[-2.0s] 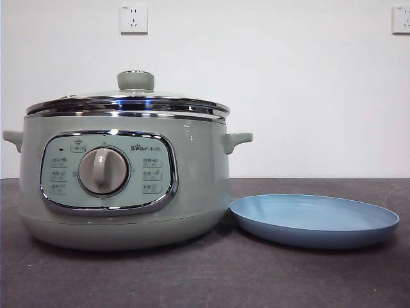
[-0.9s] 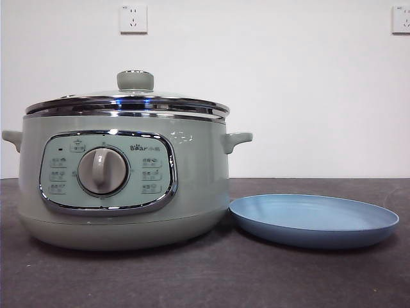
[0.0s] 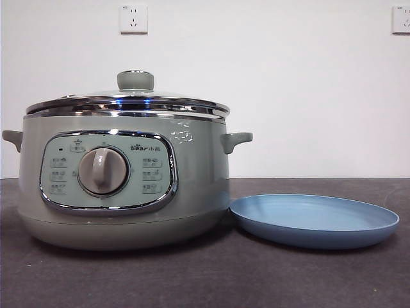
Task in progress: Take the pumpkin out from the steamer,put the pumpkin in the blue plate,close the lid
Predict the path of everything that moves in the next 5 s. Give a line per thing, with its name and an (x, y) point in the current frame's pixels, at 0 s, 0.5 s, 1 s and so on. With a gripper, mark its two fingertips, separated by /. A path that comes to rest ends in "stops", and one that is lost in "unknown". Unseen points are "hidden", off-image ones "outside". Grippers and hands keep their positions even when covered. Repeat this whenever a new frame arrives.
glass lid with knob: (128, 98) (128, 98) (128, 98) (128, 98) (128, 98) (128, 98) (129, 97) (129, 89) (99, 9) hidden hidden
left gripper: outside outside outside (100, 28)/(138, 1) (117, 76)/(159, 60) (119, 89)/(162, 79) (123, 85)/(153, 81) (122, 72)/(152, 71) outside outside outside

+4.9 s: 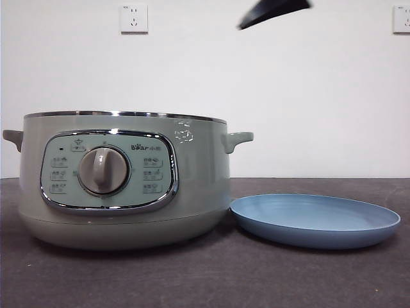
small orange pumpkin: hidden hidden hidden (167, 66) (275, 70) (320, 128) (312, 193) (314, 204) stops
right gripper: (192, 0)/(240, 28) (106, 69)/(166, 89) (100, 126)/(155, 137) (122, 100)/(176, 103) (247, 67)/(302, 59) (292, 125)/(344, 115) (284, 189)/(334, 180) (286, 203)/(336, 193) (283, 205)/(348, 200) (285, 105)/(345, 115) outside

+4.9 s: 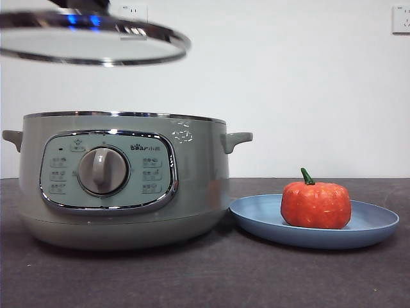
glass lid with knob: (86, 35) (116, 74) (131, 100) (126, 100) stops
left gripper: (74, 10)/(106, 8) (108, 58)/(138, 54) (126, 88)/(156, 85) (122, 89)/(151, 86) (121, 89)/(151, 86) (120, 89)/(150, 86) (120, 88)/(149, 85) (115, 73)/(149, 67) (105, 49)/(143, 39) outside outside

